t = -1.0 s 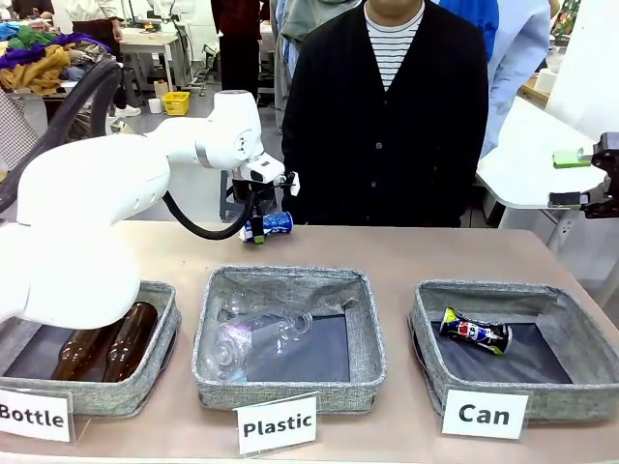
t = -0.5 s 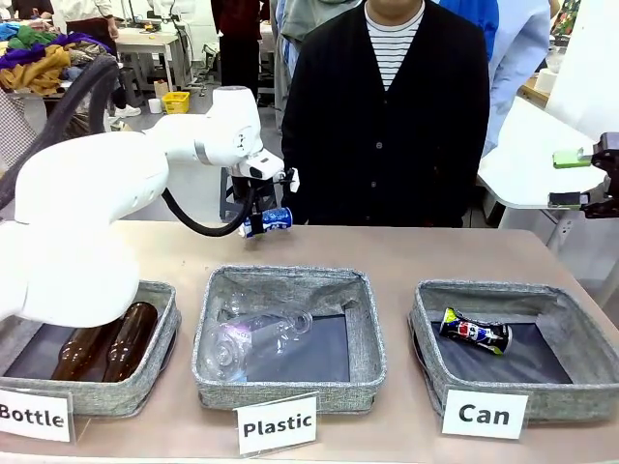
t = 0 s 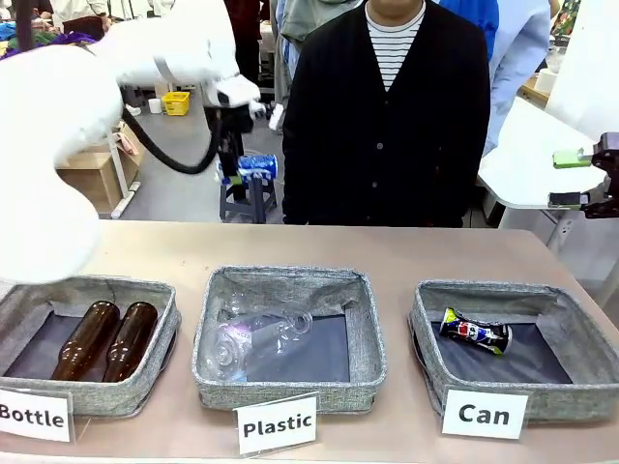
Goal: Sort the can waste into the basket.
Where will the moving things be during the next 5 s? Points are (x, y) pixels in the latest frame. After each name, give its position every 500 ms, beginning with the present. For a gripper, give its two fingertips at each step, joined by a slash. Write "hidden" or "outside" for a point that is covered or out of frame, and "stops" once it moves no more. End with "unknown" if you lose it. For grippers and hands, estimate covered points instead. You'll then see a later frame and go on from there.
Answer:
blue drink can: (247, 169) (226, 126) (217, 126) (223, 123) (277, 179) (370, 221) (474, 237) (501, 245) (506, 263) (449, 327) (450, 343)
left gripper: (236, 185)/(237, 171) (213, 143)/(215, 129) (203, 143)/(206, 129) (211, 140)/(214, 126) (254, 198)/(261, 184) (349, 245)/(354, 228) (453, 263)/(457, 244) (480, 270)/(483, 250) (486, 280)/(493, 247) (486, 274)/(497, 242) (451, 247)/(461, 222)

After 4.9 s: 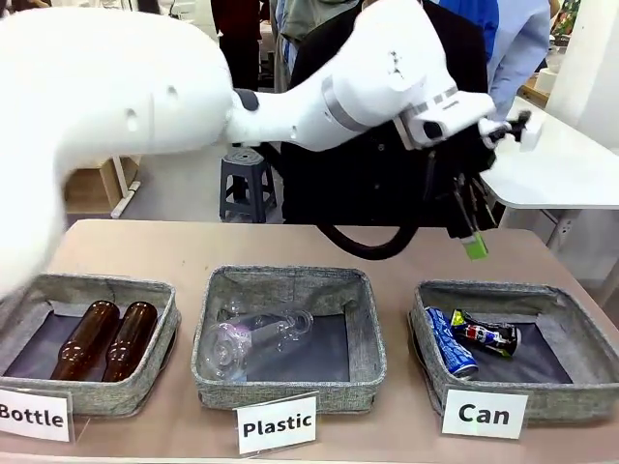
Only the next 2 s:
left gripper: (478, 258)/(488, 229) (345, 202)/(351, 195) (212, 146)/(214, 161) (166, 165)/(177, 184) (121, 185)/(141, 206)
right gripper: outside outside (466, 183)/(469, 224) (450, 172)/(454, 214) (434, 160)/(439, 203)

